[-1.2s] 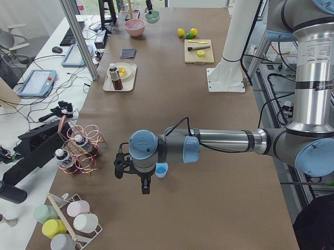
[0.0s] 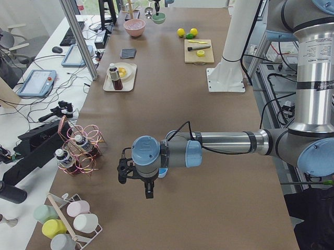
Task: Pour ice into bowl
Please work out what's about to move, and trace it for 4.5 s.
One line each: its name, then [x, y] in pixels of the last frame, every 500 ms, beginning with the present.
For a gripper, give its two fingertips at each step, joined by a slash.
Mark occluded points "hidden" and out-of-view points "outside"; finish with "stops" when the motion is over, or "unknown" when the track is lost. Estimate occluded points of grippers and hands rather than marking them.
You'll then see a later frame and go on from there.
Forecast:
small green bowl: [159, 18] [162, 21] [165, 24] stops
robot's right gripper: [157, 18]/[157, 17] [160, 20]/[160, 19] [163, 23]/[163, 23] [162, 23]/[161, 22] [156, 17]/[155, 15] [152, 9]/[152, 5] [150, 1]/outside outside [154, 1]/outside [156, 4]/outside

